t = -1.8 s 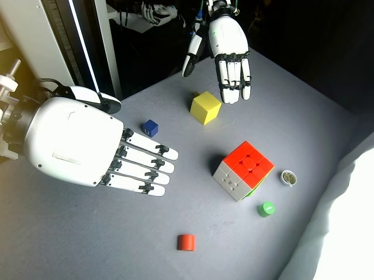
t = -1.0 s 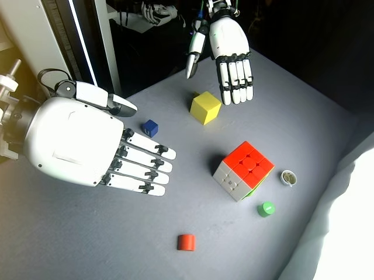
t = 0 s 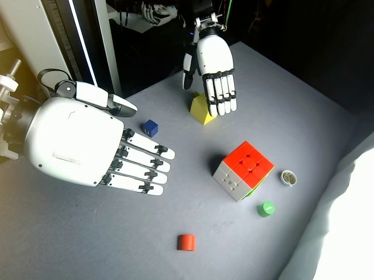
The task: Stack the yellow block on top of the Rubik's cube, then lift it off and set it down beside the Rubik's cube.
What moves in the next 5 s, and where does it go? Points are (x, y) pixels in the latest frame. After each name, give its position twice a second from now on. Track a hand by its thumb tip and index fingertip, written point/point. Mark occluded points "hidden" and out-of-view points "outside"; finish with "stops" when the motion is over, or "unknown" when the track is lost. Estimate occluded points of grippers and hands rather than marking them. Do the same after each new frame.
yellow block: (206, 108) (206, 108) (206, 108) (206, 108) (205, 108) (204, 107) (207, 110) (212, 113) (226, 115) (238, 120) (240, 132)
left robot hand: (136, 110)/(174, 155) (136, 111)/(173, 155) (136, 111)/(172, 155) (136, 111)/(172, 155) (132, 118)/(170, 159) (129, 124)/(167, 162) (124, 135)/(162, 172) (121, 143)/(158, 179) (123, 139)/(160, 174) (126, 136)/(162, 169) (127, 134)/(165, 165)
right robot hand: (185, 89)/(214, 116) (188, 93)/(214, 120) (191, 98)/(215, 124) (193, 100)/(215, 126) (194, 101)/(212, 127) (195, 101)/(209, 126) (199, 102)/(210, 128) (204, 102)/(213, 131) (218, 105)/(228, 134) (230, 108)/(240, 140) (232, 120)/(242, 153)

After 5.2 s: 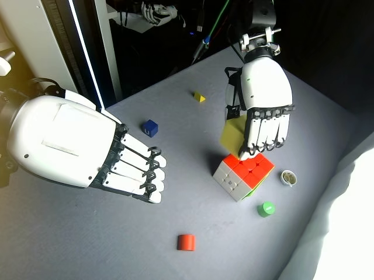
yellow block: (241, 137) (245, 146) (248, 149) (251, 152) (254, 154) (254, 154) (253, 154) (252, 154) stops
left robot hand: (127, 133)/(165, 164) (127, 133)/(165, 163) (127, 132)/(165, 162) (127, 130)/(165, 162) (127, 129)/(164, 161) (127, 129)/(165, 160) (127, 128)/(165, 159) (127, 128)/(166, 159) (128, 128)/(166, 161) (133, 128)/(172, 165) (143, 131)/(188, 169)
right robot hand: (233, 124)/(243, 159) (237, 133)/(247, 169) (239, 136)/(250, 172) (242, 139)/(253, 175) (244, 142)/(255, 179) (243, 142)/(257, 182) (240, 143)/(260, 186) (232, 148)/(263, 189) (225, 146)/(262, 189) (223, 137)/(277, 180) (222, 127)/(284, 167)

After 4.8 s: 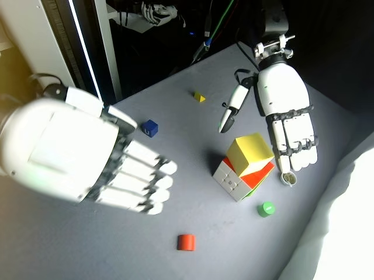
yellow block: (250, 155) (250, 155) (250, 155) (250, 155) (250, 155) (250, 155) (250, 155) (250, 155) (250, 155) hidden (212, 138)
left robot hand: (136, 127)/(176, 168) (154, 136)/(207, 169) (172, 146)/(238, 171) (206, 144)/(266, 163) (239, 142)/(294, 155) (264, 141)/(313, 149) (254, 144)/(300, 154) (248, 147)/(296, 159) (247, 148)/(289, 157) (243, 146)/(279, 152) (219, 134)/(255, 135)
right robot hand: (221, 132)/(286, 174) (223, 120)/(281, 156) (225, 107)/(276, 138) (222, 99)/(271, 126) (219, 90)/(265, 115) (216, 83)/(261, 105) (217, 83)/(262, 103) (219, 84)/(263, 102) (217, 83)/(260, 102) (220, 83)/(263, 101) (221, 83)/(263, 101)

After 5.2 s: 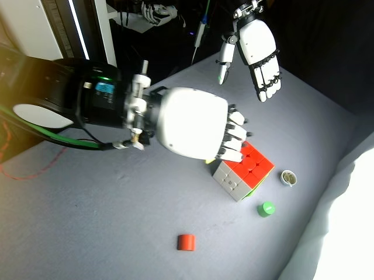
yellow block: (212, 138) (192, 126) hidden hidden hidden hidden hidden hidden hidden hidden (181, 137)
left robot hand: (205, 126)/(241, 124) (185, 117)/(218, 116) (180, 122)/(213, 122) (176, 126)/(207, 128) (174, 129)/(205, 131) (174, 131)/(205, 133) (174, 131)/(205, 134) (173, 130)/(206, 135) (170, 125)/(211, 133) (166, 116)/(214, 126) (163, 104)/(214, 116)

